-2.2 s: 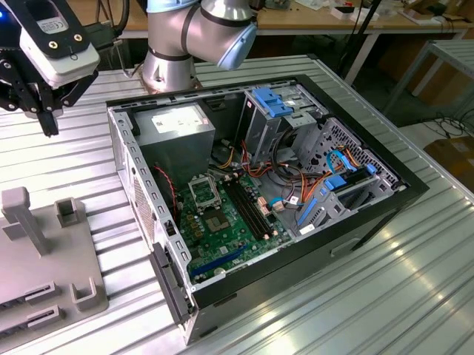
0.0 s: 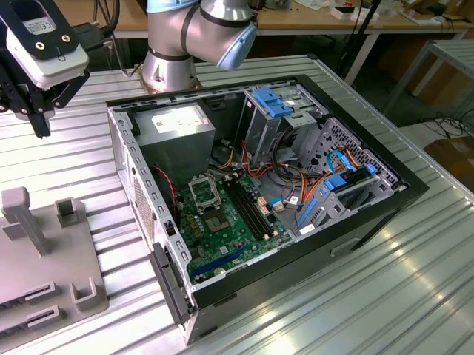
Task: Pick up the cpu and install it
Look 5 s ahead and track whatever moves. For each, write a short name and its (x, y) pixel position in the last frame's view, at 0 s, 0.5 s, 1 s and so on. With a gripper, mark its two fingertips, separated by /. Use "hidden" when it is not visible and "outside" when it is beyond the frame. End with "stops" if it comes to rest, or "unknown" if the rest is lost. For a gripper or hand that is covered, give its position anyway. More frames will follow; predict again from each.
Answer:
gripper: (45, 131)/(44, 131) (42, 132)/(41, 132) (36, 132)/(36, 133) (14, 136)/(14, 137) (13, 137)/(12, 137) (11, 137)/(10, 137) (8, 137)/(8, 137) (5, 138)/(5, 138) (2, 138)/(2, 138) outside outside

